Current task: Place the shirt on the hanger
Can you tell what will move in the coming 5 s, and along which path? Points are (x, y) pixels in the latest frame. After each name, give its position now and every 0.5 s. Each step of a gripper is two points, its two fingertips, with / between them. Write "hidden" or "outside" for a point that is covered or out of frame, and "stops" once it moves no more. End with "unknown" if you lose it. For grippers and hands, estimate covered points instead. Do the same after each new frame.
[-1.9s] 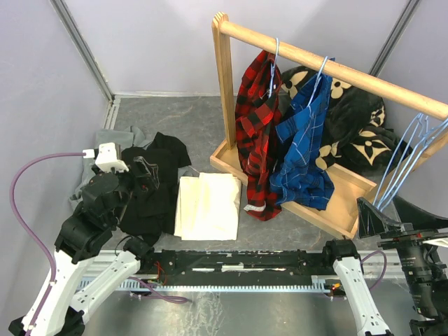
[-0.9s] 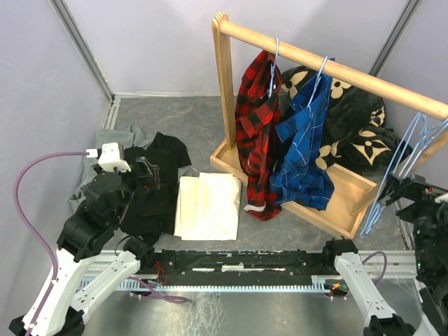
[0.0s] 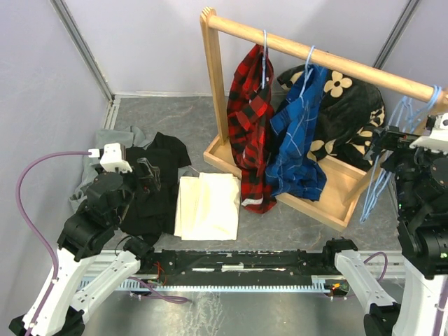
wooden clothes rack: (316, 123) (250, 99) (212, 95) (211, 95) (211, 95) (211, 95) (212, 91) (213, 84) stops
red plaid shirt with hanger: (251, 127) (211, 105) (163, 95) (165, 95) (166, 95) (166, 95) (171, 92) (178, 87) stops
blue plaid shirt with hanger: (297, 138) (248, 112) (203, 100) (203, 100) (204, 100) (204, 100) (208, 96) (215, 90) stops
light blue wire hangers: (393, 146) (321, 112) (263, 84) (256, 104) (262, 97) (265, 98) (275, 92) (284, 76) (283, 77) stops
robot's left gripper: (131, 171)/(157, 168) (134, 170)/(160, 167) (135, 171)/(161, 169) (136, 171)/(163, 170) (142, 171)/(168, 170) (145, 172)/(171, 171) (148, 173)/(173, 173) (150, 174)/(175, 173) (151, 174)/(176, 174) (154, 176)/(179, 174) (152, 188)/(174, 180)
robot's right gripper: (372, 129)/(411, 135) (305, 101)/(333, 104) (253, 103)/(279, 100) (298, 129)/(324, 118) (311, 180)/(337, 182) (265, 180)/(286, 183) (256, 158)/(275, 162) (267, 137)/(285, 142) (281, 147)/(299, 153) (275, 195)/(294, 198) (272, 202)/(292, 205)

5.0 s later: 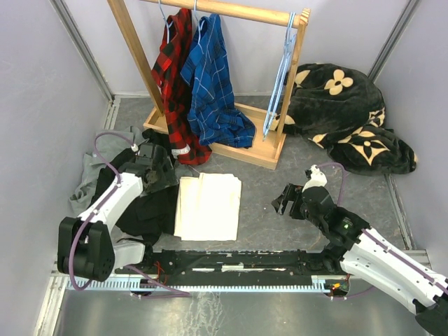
black shirt: (141, 186) (139, 186) (131, 177) (140, 178) (160, 186) (162, 192) (162, 194) (162, 194) (163, 193) (173, 189) (217, 193)
robot's left gripper: (151, 191)/(173, 183) (155, 184)/(155, 184) (123, 121)/(123, 121) (153, 103)/(153, 103) (202, 163)/(226, 167) (148, 163)/(173, 157) (119, 162)/(142, 152) (91, 165)/(115, 154) (91, 165)/(115, 155) (91, 166)/(115, 156) (106, 167)/(129, 159)
robot's right gripper: (272, 203)/(292, 205) (278, 204)/(297, 206) (285, 200)/(304, 203) (287, 198)/(306, 201) (295, 200)/(316, 204) (281, 199)/(305, 197) (204, 210)/(225, 197) (145, 188)/(165, 174) (162, 188)/(162, 188) (181, 160)/(181, 160) (263, 156)/(263, 156)

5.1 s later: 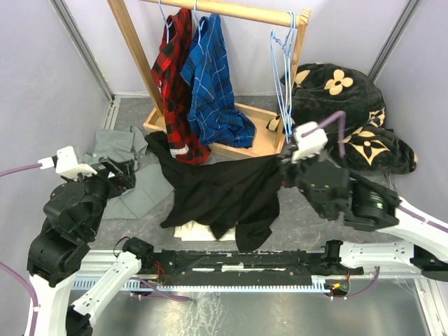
black shirt: (221, 193) (250, 202) (253, 202) (253, 202) (253, 202) (266, 203) (282, 203) (296, 204) stops
robot's left gripper: (109, 167)/(133, 159) (137, 173)/(159, 167) (153, 180)/(174, 176) (156, 182)/(177, 178) (156, 182)/(177, 178) (154, 181)/(175, 178) (153, 181)/(174, 178) (153, 181)/(174, 178) (154, 181)/(175, 178) (156, 181)/(177, 178) (159, 180)/(179, 178)
robot's right gripper: (277, 155)/(277, 155) (287, 189)/(307, 183) (274, 195)/(295, 188) (297, 193)/(320, 196) (289, 203)/(291, 204) (356, 163)/(356, 163) (343, 138)/(343, 138) (285, 180)/(307, 182) (294, 185)/(321, 190) (303, 185)/(326, 195) (312, 172)/(331, 186)

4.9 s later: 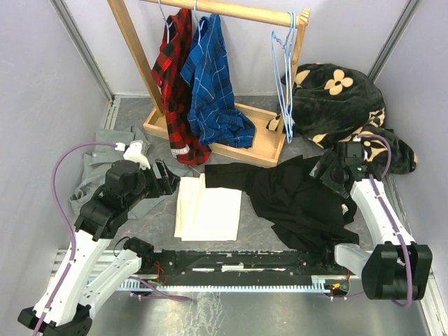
light blue wire hangers: (283, 78) (284, 78) (283, 78) (284, 78) (276, 77) (272, 75) (275, 76) (280, 78) (283, 78) stops
black shirt: (296, 202) (296, 202) (299, 199) (310, 191) (304, 197) (301, 202) (302, 201) (301, 200) (310, 191) (329, 181) (327, 187)
robot's left gripper: (159, 180)/(179, 178) (159, 180)/(179, 178) (160, 180)/(180, 178) (160, 180)/(180, 178) (164, 175)/(184, 174) (166, 175)/(185, 174) stops
robot's right gripper: (313, 176)/(333, 190) (306, 167)/(322, 182) (327, 159)/(327, 159) (366, 115)/(366, 115) (275, 178)/(282, 177) (303, 177)/(328, 182) (334, 181)/(359, 194) (314, 191)/(325, 201) (344, 153)/(344, 153) (400, 108)/(400, 108) (355, 113)/(355, 113)

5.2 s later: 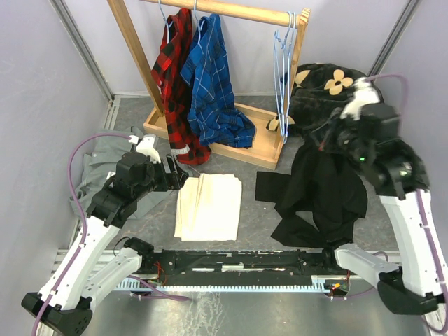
light blue wire hangers: (283, 78) (272, 75) (272, 74) (276, 78) (280, 78) stops
black shirt: (319, 192) (296, 206) (293, 208) stops
robot's right gripper: (314, 133)/(314, 133) (236, 184)/(255, 178) (276, 174)/(304, 176) (276, 183)/(304, 185) (282, 186)/(309, 187) (277, 189)/(304, 188) (277, 190)/(303, 190) (287, 186)/(313, 191) (306, 184)/(330, 196) (300, 189)/(321, 201) (292, 192)/(312, 203)

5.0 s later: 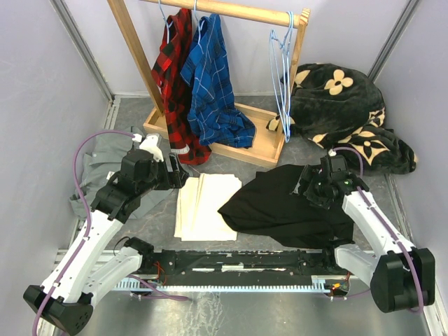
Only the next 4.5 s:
light blue wire hangers: (281, 78) (282, 78) (281, 78) (281, 78) (281, 78) (281, 78) (281, 78) (274, 75) (273, 75) (280, 77)
robot's right gripper: (291, 193)/(310, 203) (305, 176)/(313, 180) (332, 183)/(357, 196) (321, 189)/(341, 204) (315, 171)/(315, 171) (370, 126)/(370, 126) (371, 108)/(371, 108) (256, 169)/(265, 166) (318, 157)/(346, 165) (340, 177)/(361, 193)

